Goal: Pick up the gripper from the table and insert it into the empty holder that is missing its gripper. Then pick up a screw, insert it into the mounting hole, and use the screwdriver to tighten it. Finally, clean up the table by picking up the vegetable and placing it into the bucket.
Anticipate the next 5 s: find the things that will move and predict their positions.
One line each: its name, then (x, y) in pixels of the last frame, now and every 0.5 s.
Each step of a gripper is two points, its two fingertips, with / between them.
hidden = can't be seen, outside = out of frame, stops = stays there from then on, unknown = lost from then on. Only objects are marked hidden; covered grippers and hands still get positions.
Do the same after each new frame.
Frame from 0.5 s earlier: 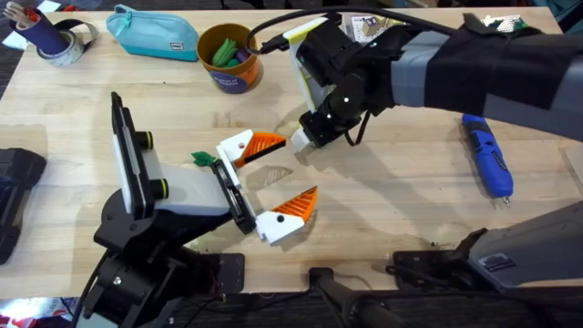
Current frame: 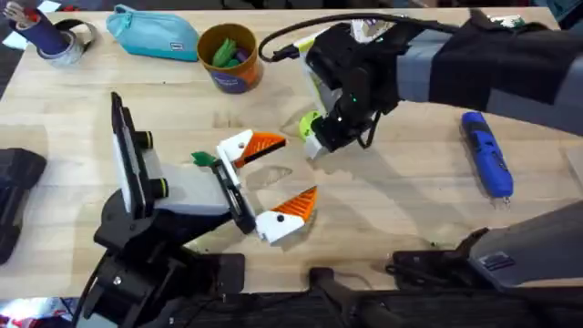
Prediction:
robot's right gripper: (319, 152)/(333, 144) (315, 147)/(328, 138) (318, 144)/(326, 139) (324, 140)/(324, 140) (324, 111)/(324, 111) (270, 115)/(270, 115) (249, 136)/(249, 136) (242, 142)/(242, 142) (245, 139)/(245, 139) (243, 145)/(243, 145) (239, 137)/(239, 137)

